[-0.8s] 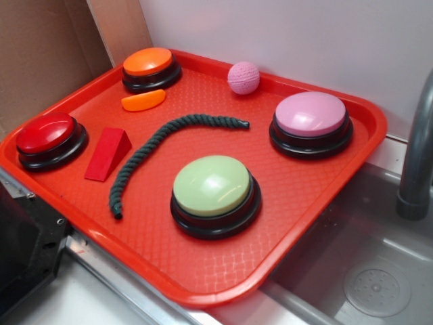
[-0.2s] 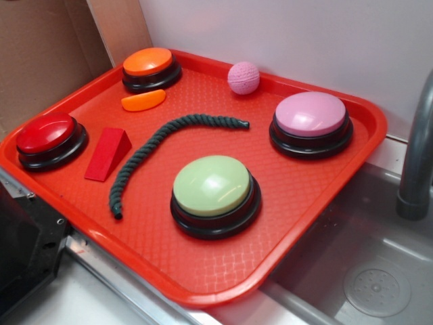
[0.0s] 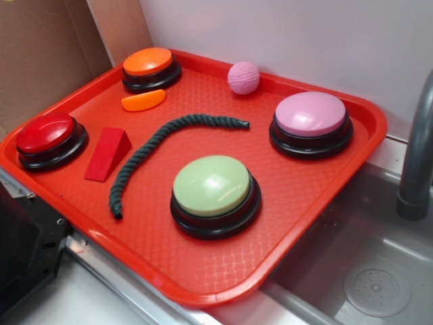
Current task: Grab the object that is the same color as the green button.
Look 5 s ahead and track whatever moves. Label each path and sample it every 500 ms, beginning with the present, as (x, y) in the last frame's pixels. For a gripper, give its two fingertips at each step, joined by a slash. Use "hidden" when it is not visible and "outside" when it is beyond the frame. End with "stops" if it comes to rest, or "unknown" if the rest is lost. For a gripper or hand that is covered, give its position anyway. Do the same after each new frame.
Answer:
dark green rope: (160, 138) (160, 138) (160, 138) (160, 138) (160, 136) (160, 134) (160, 131) (151, 125) (141, 105) (130, 130) (122, 142)
black robot gripper: outside outside (134, 32)/(180, 64) (144, 65)/(185, 102) (147, 90)/(180, 119) (152, 110)/(177, 131) (156, 114)/(175, 129) (145, 107)/(160, 118) (131, 65)/(145, 71) outside outside

